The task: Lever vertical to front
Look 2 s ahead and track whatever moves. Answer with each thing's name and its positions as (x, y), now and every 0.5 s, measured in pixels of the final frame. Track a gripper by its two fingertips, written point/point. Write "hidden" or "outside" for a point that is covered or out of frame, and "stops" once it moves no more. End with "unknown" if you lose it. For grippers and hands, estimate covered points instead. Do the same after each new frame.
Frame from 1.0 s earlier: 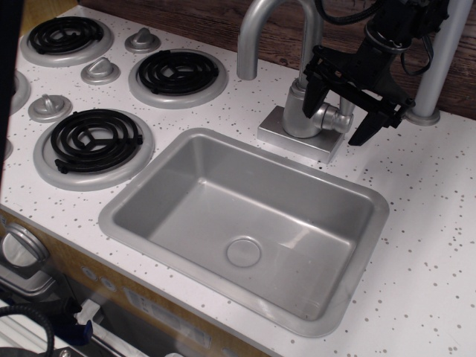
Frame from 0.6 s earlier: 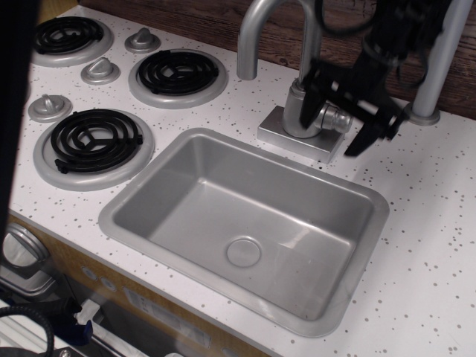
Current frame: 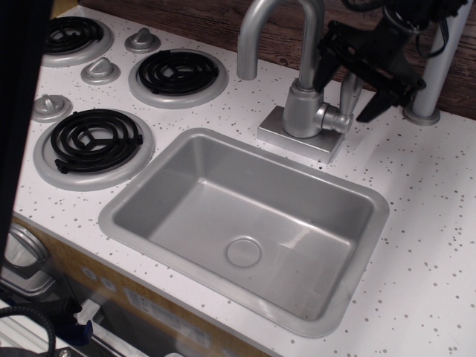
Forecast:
silver faucet lever: (348, 101) (348, 101) (348, 101) (345, 109) (335, 135)
black robot gripper: (318, 91)/(358, 120) (325, 78)/(363, 106) (337, 87)/(358, 101) (331, 101)/(353, 114) (315, 148)/(338, 158)

